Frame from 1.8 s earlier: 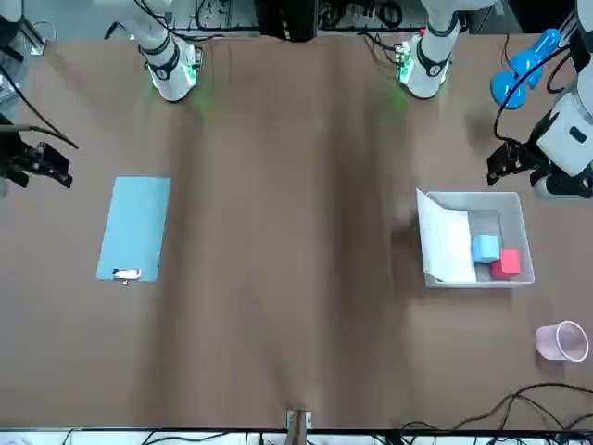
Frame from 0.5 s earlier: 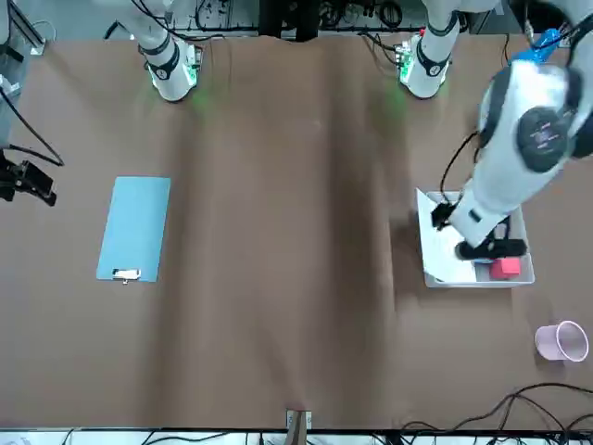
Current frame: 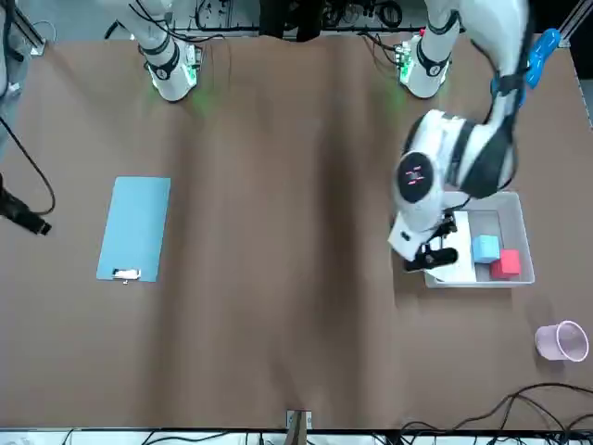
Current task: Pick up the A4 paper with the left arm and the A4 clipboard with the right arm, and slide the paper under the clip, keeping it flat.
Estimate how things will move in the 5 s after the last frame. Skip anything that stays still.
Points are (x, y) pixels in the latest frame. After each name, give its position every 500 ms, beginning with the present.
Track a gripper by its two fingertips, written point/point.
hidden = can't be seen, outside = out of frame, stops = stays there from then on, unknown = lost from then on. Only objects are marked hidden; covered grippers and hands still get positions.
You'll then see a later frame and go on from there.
white sheet of paper: (446, 240) (446, 240) (446, 240) (446, 240) (446, 240) (446, 240) (449, 238) (453, 235) (454, 230) (458, 219) (453, 217)
left gripper: (46, 232)/(28, 224) (67, 274)/(50, 278) (95, 279)/(81, 283) (118, 283)/(107, 287) (122, 282)/(114, 288) (125, 281)/(119, 288) (126, 279)/(120, 288) (127, 276)/(122, 288) (130, 277)/(126, 283) stops
right gripper: (443, 235)/(454, 228) (430, 242)/(441, 236) (428, 240)/(439, 234) (428, 238)/(437, 232) (430, 235)/(437, 231) (432, 233)/(437, 229) (447, 226)/(452, 222) (461, 220)/(466, 216) (477, 211)/(482, 208) (461, 222)/(465, 222) (456, 227)/(461, 228)

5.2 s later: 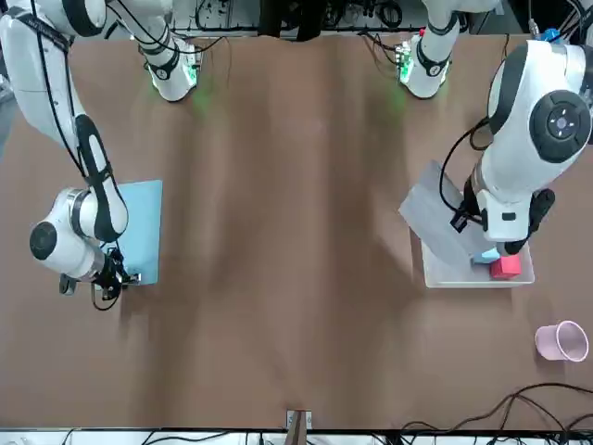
light blue clipboard: (130, 233) (106, 223) (106, 232) (140, 242) (191, 234) (229, 231) (265, 228) (300, 225) (302, 228) stops
white sheet of paper: (450, 217) (443, 234) (443, 235) (444, 235) (450, 236) (445, 238) (436, 239) (428, 241) (414, 240) (407, 240) (402, 238)
left gripper: (132, 277)/(128, 282) (124, 276)/(120, 282) (120, 289)/(116, 295) (150, 305)/(145, 311) (203, 293)/(200, 301) (238, 287)/(236, 294) (269, 283)/(268, 289) (299, 278)/(299, 284) (301, 279)/(301, 286) (302, 279)/(302, 289) (302, 276)/(300, 296)
right gripper: (457, 228)/(461, 229) (463, 242)/(468, 245) (467, 243)/(473, 246) (469, 243)/(474, 246) (479, 244)/(484, 247) (474, 244)/(480, 248) (466, 245)/(472, 249) (458, 246)/(464, 249) (442, 244)/(448, 248) (435, 244)/(441, 248) (428, 243)/(434, 247)

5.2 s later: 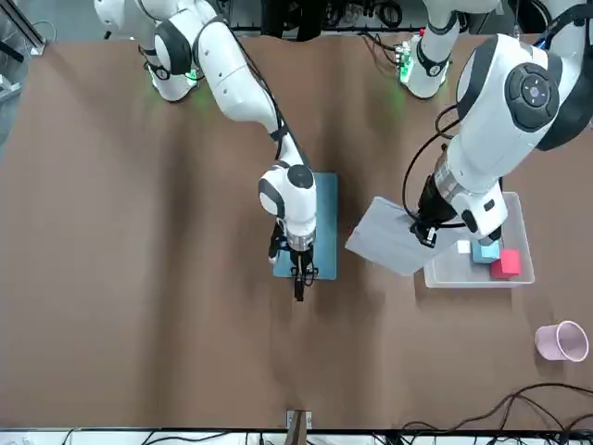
white sheet of paper: (399, 236) (399, 236) (398, 237) (389, 239) (361, 239) (333, 236) (305, 233) (301, 223) (304, 214) (307, 214) (309, 217)
left gripper: (302, 273)/(299, 299) (302, 274)/(299, 300) (298, 271)/(295, 296) (279, 273)/(277, 299) (218, 268)/(224, 290) (152, 229)/(134, 241) (85, 190)/(44, 192) (64, 193)/(20, 196) (47, 199)/(4, 200) stops
right gripper: (423, 242)/(430, 246) (424, 242)/(431, 246) (424, 242)/(430, 246) (413, 242)/(420, 246) (378, 236)/(383, 239) (343, 227)/(346, 230) (309, 217)/(309, 222) (301, 199)/(300, 204) (302, 187)/(301, 191) (306, 188)/(305, 191) (310, 193)/(309, 197)

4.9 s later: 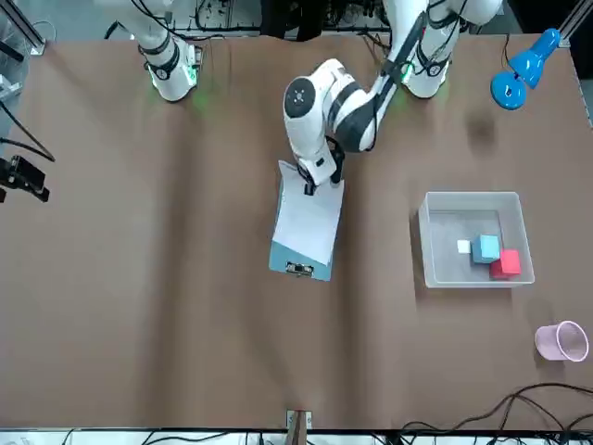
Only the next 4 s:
right gripper: (309, 191)/(309, 195) (311, 200)/(310, 205) (307, 202)/(306, 207) (305, 202)/(304, 207) (305, 198)/(304, 209) (309, 193)/(307, 214) (336, 191)/(331, 210) (386, 182)/(372, 200) (448, 175)/(421, 190)

